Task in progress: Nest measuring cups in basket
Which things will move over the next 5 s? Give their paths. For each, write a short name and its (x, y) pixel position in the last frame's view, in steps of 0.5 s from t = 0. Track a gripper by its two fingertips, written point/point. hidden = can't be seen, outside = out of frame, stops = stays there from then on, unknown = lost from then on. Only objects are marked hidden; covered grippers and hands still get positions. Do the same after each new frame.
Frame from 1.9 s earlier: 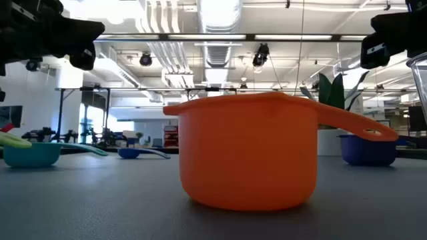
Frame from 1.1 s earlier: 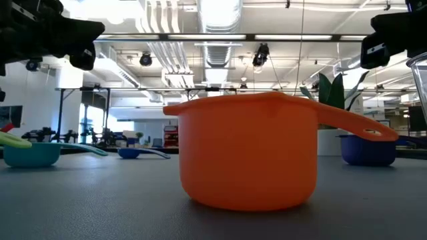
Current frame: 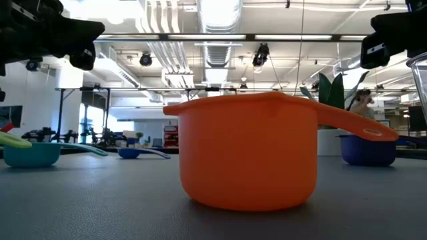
robot's left gripper: (103, 29)/(103, 29) (103, 29)/(103, 29) (103, 29)/(103, 29) (103, 28)/(103, 28) (103, 29)/(103, 29) (103, 29)/(103, 29) (103, 29)/(103, 29) (103, 29)/(103, 29) (102, 27)/(102, 27) (115, 20)/(115, 20) (134, 35)/(131, 30)

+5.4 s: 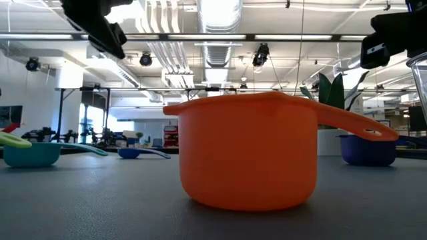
orange measuring cup: (254, 148) (254, 148) (254, 148) (254, 148) (254, 148) (254, 148) (254, 148) (254, 148) (254, 148) (250, 137) (238, 144)
green measuring cup: (11, 140) (11, 140) (11, 140) (11, 140) (12, 139) (15, 138) (15, 95) (88, 31) (195, 13) (238, 69) (233, 116)
robot's left gripper: (121, 58)/(115, 50) (70, 90)/(56, 82) outside outside outside outside outside (111, 13)/(111, 12) (205, 20)/(205, 20) (229, 87)/(229, 87) (226, 105)/(227, 102)

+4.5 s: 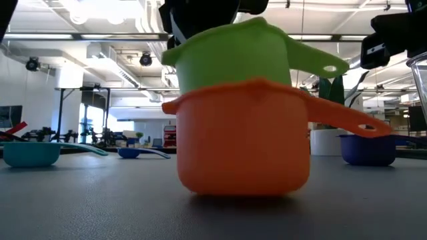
orange measuring cup: (250, 137) (238, 144) (233, 147) stops
green measuring cup: (238, 69) (233, 116) (232, 135) stops
robot's left gripper: (229, 87)/(229, 87) (226, 105)/(227, 102) (227, 45)/(228, 32) outside outside outside outside outside outside outside outside
robot's right gripper: (376, 35)/(376, 35) (376, 35)/(376, 35) (376, 36)/(376, 36) (376, 37)/(376, 37) (376, 37)/(376, 37) (376, 36)/(376, 37) (375, 16)/(375, 16) (365, 3)/(365, 3) (341, 41)/(341, 41) (328, 79)/(328, 79) (329, 81)/(329, 81)

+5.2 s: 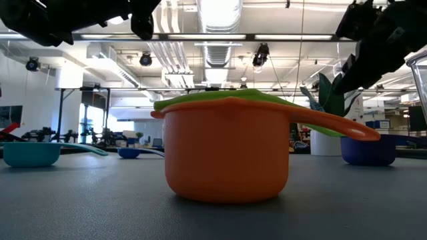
purple measuring cup: (370, 149) (370, 149) (370, 149) (370, 149) (370, 149) (370, 149) (370, 149) (375, 147) (338, 112) (308, 96) (251, 59)
robot's right gripper: (335, 88)/(334, 89) (350, 102)/(347, 105) (358, 109)/(357, 112) (360, 101)/(359, 104) (365, 112)/(364, 114) (369, 124)/(369, 125) (371, 135)/(371, 136) (371, 137)/(371, 137) (343, 96)/(343, 96) (308, 84)/(308, 84) (256, 56)/(256, 56)

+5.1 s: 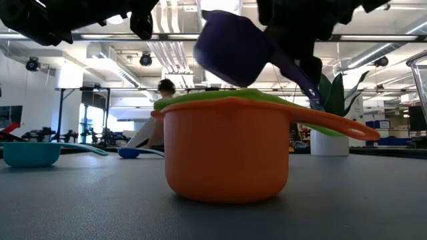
purple measuring cup: (240, 51) (223, 49) (238, 97) (234, 116) (232, 124) stops
yellow measuring cup: hidden hidden hidden hidden hidden hidden hidden hidden hidden (215, 32) (227, 70)
robot's left gripper: outside outside outside outside (140, 50)/(138, 44) (171, 24)/(169, 16) (173, 15)/(171, 8) stops
robot's right gripper: (249, 55)/(249, 55) (233, 61)/(233, 61) (250, 77)/(251, 85) (266, 46)/(267, 62) (276, 64)/(279, 71) (271, 116)/(270, 117) (271, 161)/(268, 153) (265, 156)/(263, 154) (267, 144)/(265, 144) (271, 84)/(267, 90) (307, 90)/(294, 96)

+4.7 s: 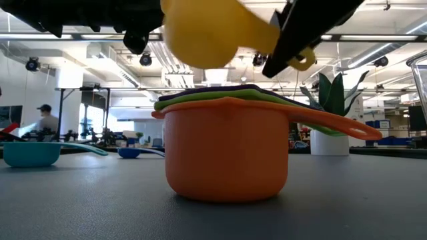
yellow measuring cup: (215, 32) (236, 96) (233, 111) stops
teal measuring cup: (36, 154) (36, 154) (36, 154) (36, 154) (36, 154) (41, 153) (94, 82) (167, 15) (221, 42) (230, 73) (232, 97)
robot's left gripper: (173, 16)/(171, 9) (174, 16)/(172, 9) (160, 41)/(159, 35) (84, 97)/(80, 94) (45, 140)/(40, 138) (43, 158)/(39, 158) (103, 108)/(103, 108) outside (216, 75)/(216, 75) (207, 102)/(211, 96) (202, 99)/(209, 78)
robot's right gripper: (271, 61)/(265, 71) (312, 100)/(293, 106) (331, 24)/(311, 43) outside/(345, 13) outside outside outside outside/(328, 5) outside/(329, 11) stops

